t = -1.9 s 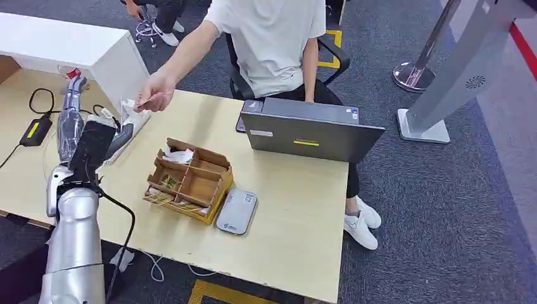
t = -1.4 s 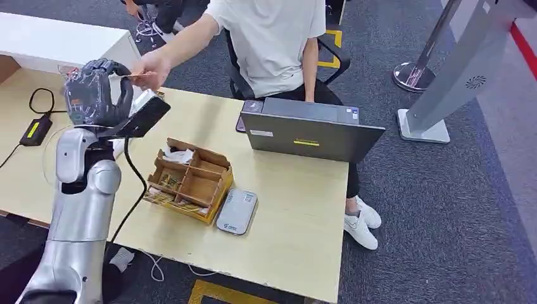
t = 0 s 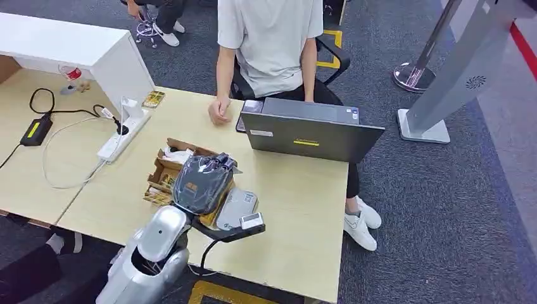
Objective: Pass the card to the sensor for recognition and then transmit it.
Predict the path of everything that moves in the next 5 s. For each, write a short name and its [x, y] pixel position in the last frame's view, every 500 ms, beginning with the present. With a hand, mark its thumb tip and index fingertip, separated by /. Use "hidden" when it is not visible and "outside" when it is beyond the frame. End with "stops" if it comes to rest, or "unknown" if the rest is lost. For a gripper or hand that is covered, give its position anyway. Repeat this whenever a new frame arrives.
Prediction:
gold card: [232, 169] [237, 183] [241, 196] [245, 203] [234, 148] [187, 95] hidden hidden hidden hidden [153, 100]
robot hand: [230, 172]/[234, 162] [233, 187]/[239, 177] [237, 201]/[243, 191] [241, 208]/[248, 200] [231, 153]/[236, 144] [182, 100]/[184, 89] [167, 97]/[166, 76] [180, 125]/[176, 88] [193, 153]/[187, 101] [192, 173]/[197, 124] [191, 194]/[207, 148]
human hand on the left: [223, 114]/[226, 121] [227, 111]/[231, 118] [230, 107]/[236, 116] [231, 107]/[237, 115] [230, 106]/[236, 115] [189, 86]/[189, 95] [169, 84]/[164, 92] [170, 98]/[160, 102] [172, 111]/[157, 113] stops

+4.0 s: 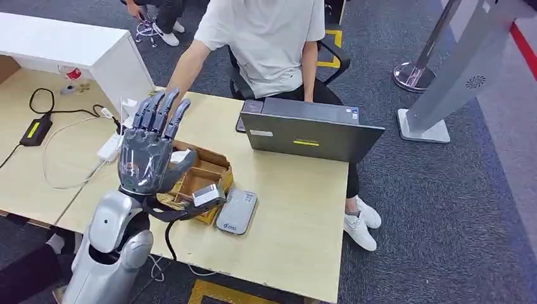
gold card: hidden hidden [153, 100] [152, 100] [152, 100] [152, 100] [158, 103] [181, 112] [204, 121] [210, 123] [211, 123]
robot hand: [193, 153]/[187, 101] [192, 173]/[197, 124] [191, 194]/[207, 148] [195, 216]/[214, 174] [194, 225]/[213, 184] [187, 217]/[200, 173] [181, 214]/[190, 169] [182, 215]/[192, 171] [184, 216]/[194, 173] [183, 213]/[193, 177] [183, 209]/[190, 183]
human hand on the left: [172, 111]/[157, 113] [171, 109]/[157, 111] [170, 107]/[158, 109] [159, 100]/[148, 102] [158, 99]/[146, 102] [159, 98]/[147, 102] [164, 102]/[154, 104] [188, 110]/[179, 113] [213, 118]/[204, 123] [218, 120]/[209, 125] [219, 120]/[210, 125]

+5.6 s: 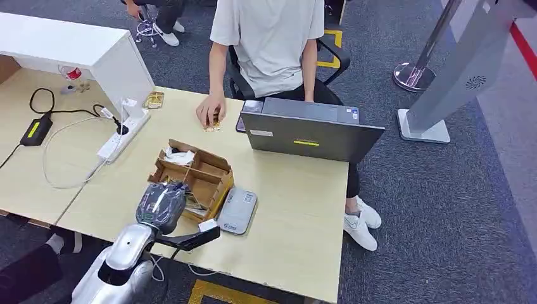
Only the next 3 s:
gold card: [192, 202] [187, 136] [172, 100] [168, 91] [203, 143] [199, 148] [200, 197]
robot hand: [182, 204]/[187, 190] [173, 136]/[178, 125] [161, 96]/[157, 64] [151, 78]/[136, 23] [154, 109]/[125, 50] outside outside
human hand on the left: [220, 119]/[211, 125] [220, 119]/[211, 128] [193, 101]/[187, 110] [172, 94]/[168, 103] [197, 137]/[187, 150] [191, 141]/[184, 156] [191, 185]/[190, 197]

